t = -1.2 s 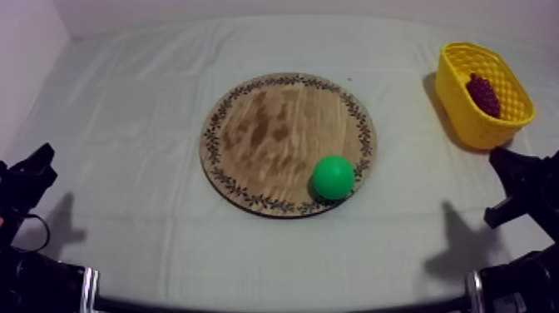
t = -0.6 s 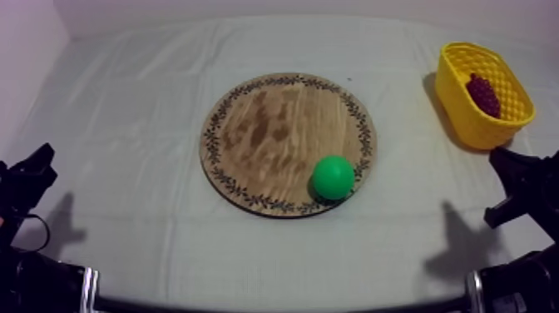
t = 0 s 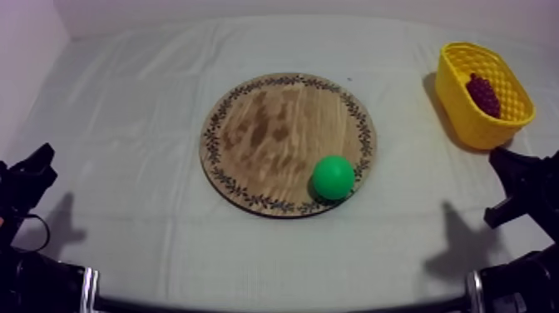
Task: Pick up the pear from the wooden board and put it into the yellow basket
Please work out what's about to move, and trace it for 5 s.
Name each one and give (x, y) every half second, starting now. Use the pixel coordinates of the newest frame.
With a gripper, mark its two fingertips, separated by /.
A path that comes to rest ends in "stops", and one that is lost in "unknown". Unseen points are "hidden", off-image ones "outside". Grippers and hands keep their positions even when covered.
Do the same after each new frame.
green round pear: (333, 177) (333, 177) (333, 177) (333, 177) (333, 177) (333, 177) (333, 177) (333, 177) (333, 177) (335, 178) (361, 137)
robot's right gripper: (496, 156)/(497, 155) (499, 147)/(499, 147) (489, 63)/(489, 63) (383, 23)/(383, 23) (337, 55)/(338, 55) (348, 115)/(348, 115) (317, 138)/(379, 112) (313, 167)/(372, 137) (313, 189)/(367, 159) (317, 187)/(356, 166) (337, 155)/(373, 136)

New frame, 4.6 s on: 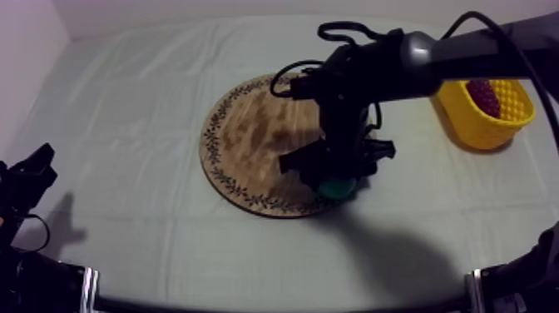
green round pear: (336, 178) (368, 127) (436, 73) (484, 52) (497, 78) (488, 96) (480, 114) stops
robot's right gripper: (320, 186)/(355, 166) (345, 138)/(382, 119) (419, 51)/(455, 42) (466, 48)/(499, 44) (480, 79)/(512, 77) (478, 87)/(517, 87) (497, 80)/(536, 84) (516, 126)/(547, 129) (542, 107)/(555, 111) (550, 102)/(551, 103) (527, 137)/(528, 137)

